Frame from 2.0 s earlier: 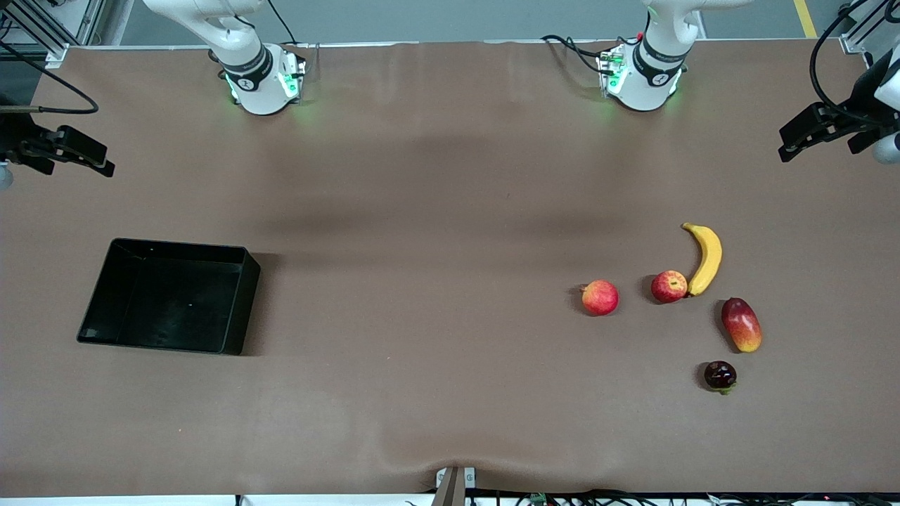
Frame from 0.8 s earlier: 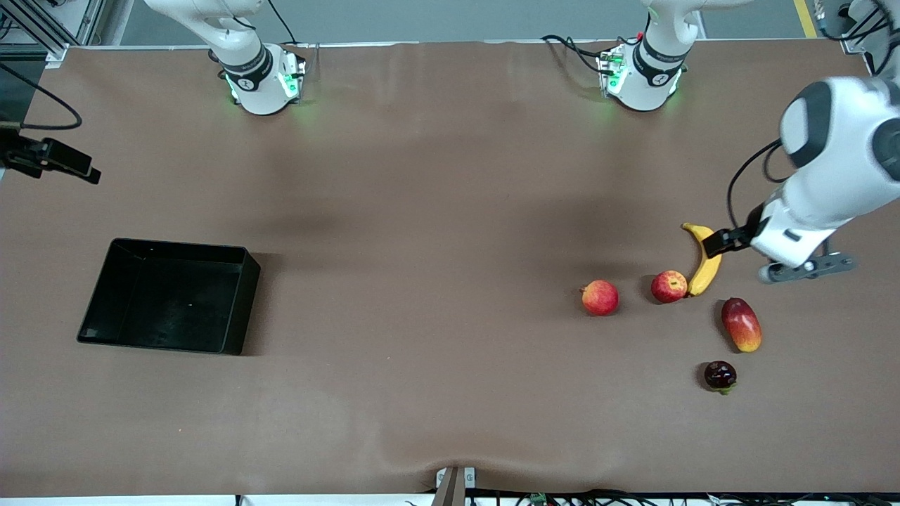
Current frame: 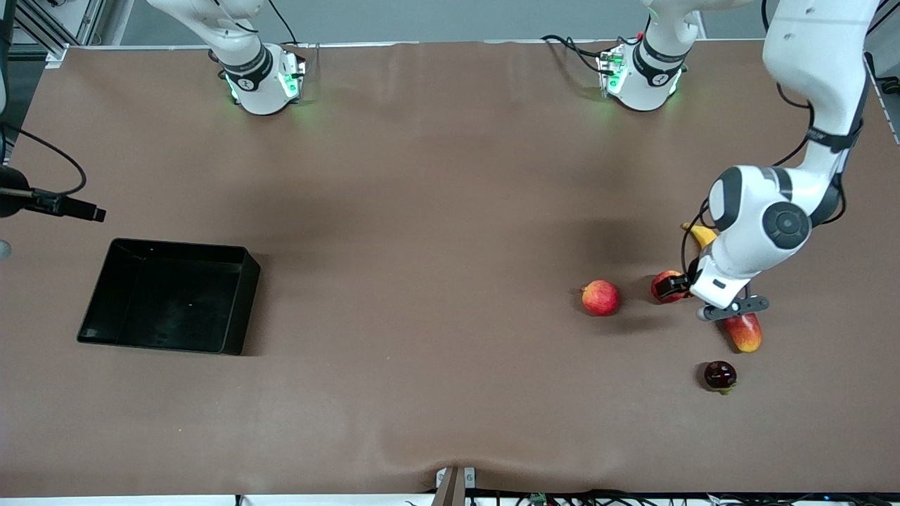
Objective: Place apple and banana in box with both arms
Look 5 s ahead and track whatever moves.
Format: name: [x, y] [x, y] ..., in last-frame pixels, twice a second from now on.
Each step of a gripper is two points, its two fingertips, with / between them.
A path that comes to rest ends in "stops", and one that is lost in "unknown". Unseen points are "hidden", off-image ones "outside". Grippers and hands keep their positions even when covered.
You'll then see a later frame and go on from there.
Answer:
black box: [169, 297] [169, 297] [169, 297] [169, 297] [169, 297] [168, 298] [167, 300] [169, 300] [193, 293] [273, 285] [391, 265]
red apple: [669, 287] [669, 287] [676, 286] [683, 285] [689, 284] [692, 287] [694, 290] [697, 292] [700, 292] [704, 292] [708, 290]
robot's left gripper: [663, 295]/[700, 287] [655, 294]/[691, 287] [656, 292]/[684, 286] [666, 293]/[695, 287] [673, 287]/[706, 282] [673, 288]/[707, 284] [678, 296]/[713, 292] [679, 296]/[714, 291] [683, 296]/[717, 291] [689, 296]/[724, 290] [694, 294]/[727, 288]
robot's right gripper: [55, 206]/[101, 215] [57, 213]/[103, 223] [58, 223]/[103, 233] [59, 261]/[101, 271] [56, 290]/[96, 294] [84, 289]/[118, 293] [99, 292]/[115, 294] [105, 298]/[107, 298] [110, 297]/[111, 297] [206, 296]/[207, 296] [324, 270]/[325, 270]

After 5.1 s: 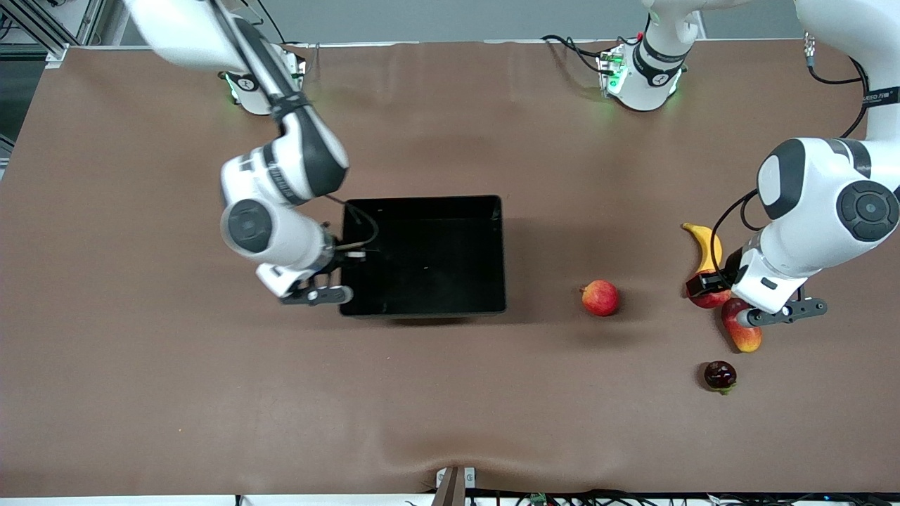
black box: [423, 257] [454, 250] [470, 239] [479, 233] [487, 232] stops
red apple: [709, 290] [699, 288] [682, 285] [672, 286] [645, 275] [587, 251] [546, 233] hidden hidden hidden [517, 226]
robot's left gripper: [693, 294]/[727, 288] [685, 293]/[719, 286] [666, 291]/[700, 284] [659, 293]/[693, 286] [640, 281]/[674, 274] [574, 262]/[606, 250] [518, 236]/[547, 223] [507, 231]/[533, 220] [502, 236]/[531, 223] [563, 248]/[604, 229] [697, 264]/[739, 256]
robot's right gripper: [348, 264]/[350, 264] [399, 241]/[401, 241] [402, 236]/[404, 236] [412, 230]/[413, 230] [415, 229]/[426, 230] [370, 249]/[406, 253] [284, 281]/[324, 280] [199, 267]/[240, 265] [104, 230]/[152, 231] [40, 193]/[95, 198] [31, 192]/[89, 196]

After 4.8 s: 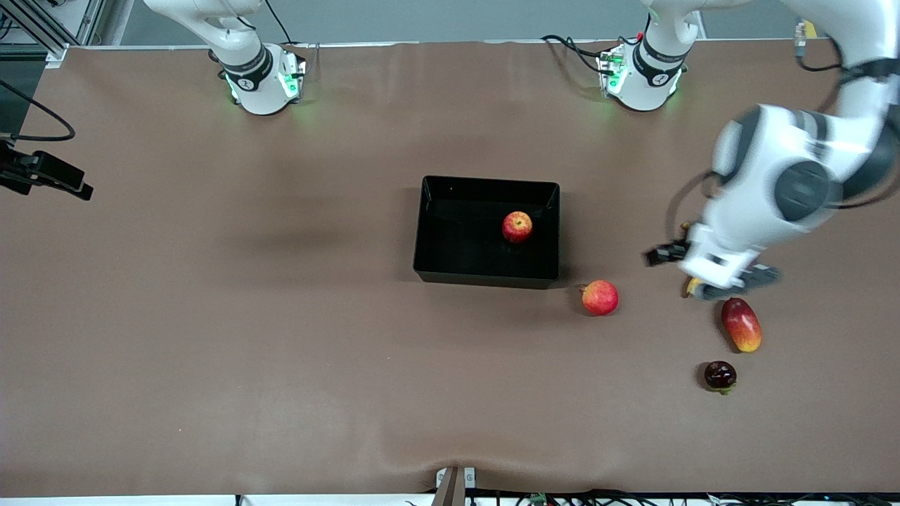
yellow banana: [706, 259] [706, 259] [706, 259] [701, 260] [663, 255] [588, 238] [513, 221] [479, 222] [462, 225] [458, 233] [458, 234]
robot's left gripper: [652, 261]/[696, 248] [701, 263]/[740, 260] [692, 268]/[729, 270] [696, 269]/[713, 270] [691, 266]/[708, 268] [609, 249]/[627, 247] [516, 229]/[533, 227] [480, 230]/[495, 228] [462, 229]/[477, 228] [455, 239]/[479, 238] [518, 279]/[562, 270]

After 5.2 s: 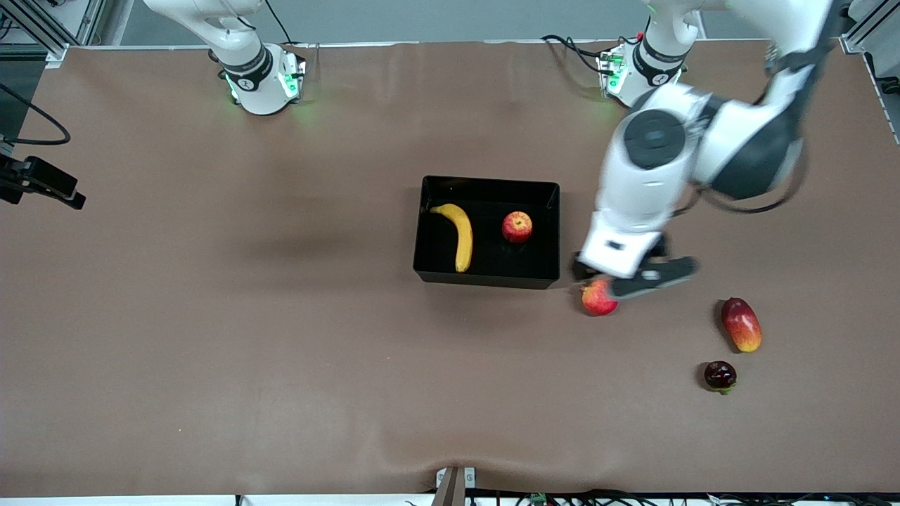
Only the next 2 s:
robot's left gripper: [589, 282]/[637, 267] [712, 270]/[768, 256] [790, 205]/[852, 199] [802, 157]/[865, 152] [799, 147]/[862, 143]

